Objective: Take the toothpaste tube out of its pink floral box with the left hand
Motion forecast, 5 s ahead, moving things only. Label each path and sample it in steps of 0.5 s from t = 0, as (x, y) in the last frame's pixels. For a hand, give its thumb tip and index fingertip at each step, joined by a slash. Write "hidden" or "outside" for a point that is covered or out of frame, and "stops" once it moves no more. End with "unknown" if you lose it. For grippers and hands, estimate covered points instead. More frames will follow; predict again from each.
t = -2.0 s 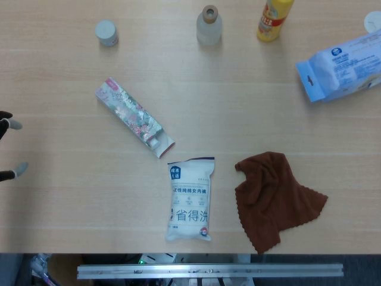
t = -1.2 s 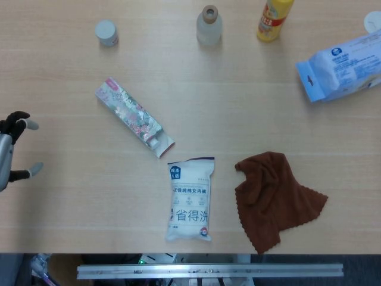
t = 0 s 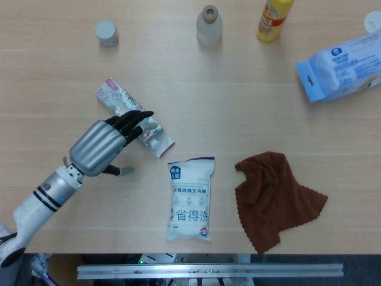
left robot hand: (133, 169)/(157, 126) (149, 165)/(176, 129) (139, 148)/(167, 113) (123, 134)/(151, 100) (118, 133)/(146, 101) (120, 135)/(147, 104) (122, 137)/(152, 102) (126, 138)/(158, 102) (129, 141)/(163, 107) (130, 141)/(161, 107) (128, 138)/(149, 114)

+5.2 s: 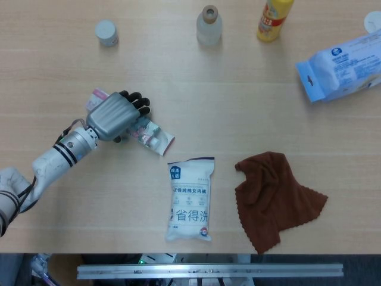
pink floral toothpaste box: (129, 122) (121, 121) (113, 117) (83, 112) (49, 107) (27, 114) (25, 115) (34, 128) (46, 150) (51, 157) (57, 160)
white toothpaste tube: (127, 123) (120, 123) (113, 119) (85, 115) (54, 110) (73, 124) (113, 127) stops
left robot hand: (127, 137)/(145, 116) (123, 135)/(137, 116) (117, 131)/(129, 112) (90, 127)/(104, 107) (61, 123)/(76, 101) (40, 131)/(55, 108) (33, 131)/(46, 105) (41, 144)/(50, 114) (57, 163)/(60, 133) (60, 170)/(66, 140) (63, 175)/(70, 143)

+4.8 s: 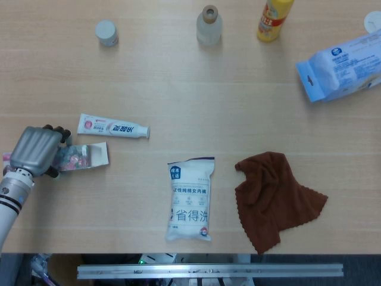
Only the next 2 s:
left robot hand: (63, 173)/(69, 143) (64, 177)/(73, 142) (63, 167)/(72, 125) (36, 153)/(36, 116) (9, 139)/(1, 107)

